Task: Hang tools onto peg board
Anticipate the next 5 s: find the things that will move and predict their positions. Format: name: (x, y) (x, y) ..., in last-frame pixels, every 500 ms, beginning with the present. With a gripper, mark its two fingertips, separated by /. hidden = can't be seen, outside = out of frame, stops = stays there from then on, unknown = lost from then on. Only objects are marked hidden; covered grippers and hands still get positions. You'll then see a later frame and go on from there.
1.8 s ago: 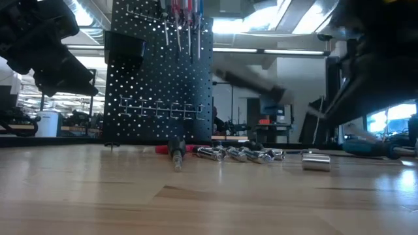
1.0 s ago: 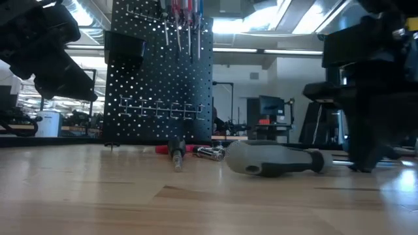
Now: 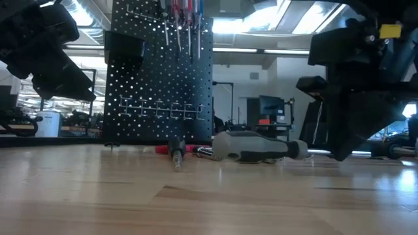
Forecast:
gray and black screwdriver: (303, 149) (298, 148) (294, 146) (283, 143) (297, 140) (317, 137) (293, 132) (269, 128) (261, 72) (263, 24) (224, 9)
large chrome socket: (256, 157) (254, 158) (252, 159) (252, 158) (250, 158) (239, 158) (219, 158) (199, 157) (193, 158) stops
robot's left gripper: (95, 98)/(92, 86) (95, 98)/(91, 86) (95, 98)/(91, 86) (95, 98)/(91, 86) (95, 98)/(91, 86) (95, 98)/(92, 86) (95, 98)/(91, 87) (95, 98)/(91, 86) (95, 98)/(92, 86) (95, 98)/(92, 86) (93, 90)/(88, 77)
robot's right gripper: (333, 156)/(331, 155) (332, 155)/(330, 154) (328, 154)/(326, 153) (313, 151)/(312, 150) (316, 149)/(315, 149) (375, 152)/(373, 151) (328, 159)/(326, 158) (307, 149)/(306, 149) (297, 91)/(296, 90) (267, 29)/(267, 30) outside/(215, 1)

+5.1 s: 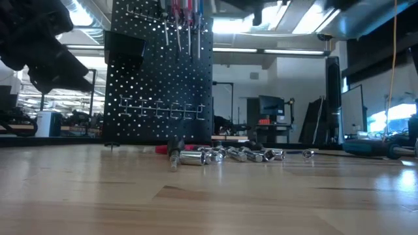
gray and black screwdriver: (214, 7) (161, 8) (156, 12) (153, 16) (153, 16) (152, 19) stops
robot's left gripper: (93, 87)/(87, 74) (92, 85)/(86, 72) (100, 82)/(94, 74) (107, 83)/(103, 80) stops
robot's right gripper: outside outside (147, 9)/(148, 10) (154, 19)/(154, 19) (150, 21)/(150, 21) (152, 27)/(153, 28) (151, 31)/(153, 33) (149, 16)/(160, 22) outside (191, 12)/(194, 23) (196, 103)/(199, 106)

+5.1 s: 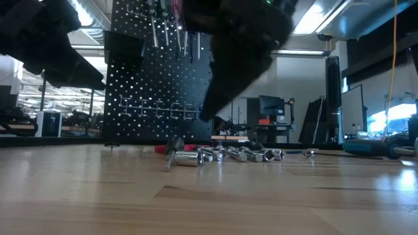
robot's left gripper: (106, 87)/(103, 79) (100, 92)/(98, 80) (97, 99)/(94, 88) stops
robot's right gripper: (205, 119)/(206, 119) (207, 151)/(209, 146) (212, 164)/(213, 158) (208, 160)/(210, 157) (208, 154)/(208, 154) (208, 142)/(209, 141) (207, 149)/(206, 146) (193, 146)/(198, 146) (196, 158)/(201, 157) (209, 147)/(212, 145) (163, 120)/(177, 123)

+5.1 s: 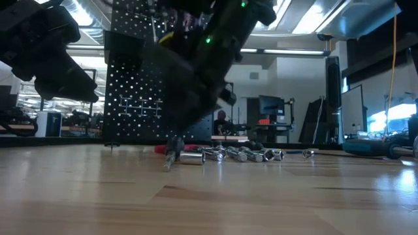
black-handled screwdriver: (173, 153) (172, 153) (173, 154) (183, 151) (184, 149) (177, 136) (176, 101) (180, 51) (172, 16) hidden hidden
large chrome socket: (191, 158) (192, 158) (196, 158) (212, 156) (219, 155) stops
robot's left gripper: (98, 99)/(96, 88) (98, 100)/(96, 88) (98, 100)/(96, 89) (98, 100)/(96, 89) (98, 100)/(96, 89) (97, 100)/(96, 89) (95, 98)/(92, 87) (97, 64)/(89, 47) (98, 30)/(89, 9) (114, 9)/outside outside
robot's right gripper: (165, 130)/(179, 133) (160, 138)/(177, 140) (157, 144)/(178, 145) (159, 150)/(173, 150) (160, 147)/(171, 147) (149, 127)/(160, 128) (153, 108)/(164, 109) (160, 46)/(169, 50) (157, 12)/(166, 17) outside outside

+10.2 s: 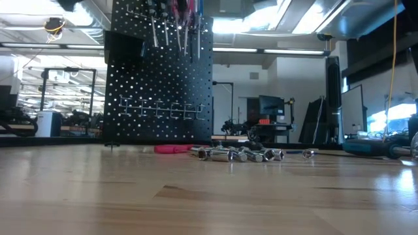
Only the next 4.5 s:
black-handled screwdriver: hidden hidden (178, 13) (178, 17) (178, 22) (179, 24) stops
robot's left gripper: outside (99, 30)/(94, 23) (100, 35)/(97, 28) stops
robot's right gripper: outside (138, 7)/(138, 7) (127, 10)/(128, 11) (133, 18)/(134, 19) (132, 24)/(133, 24) (134, 35)/(135, 36) (139, 40)/(139, 40) (137, 42)/(142, 45) (135, 38)/(144, 42) (141, 40)/(150, 43)

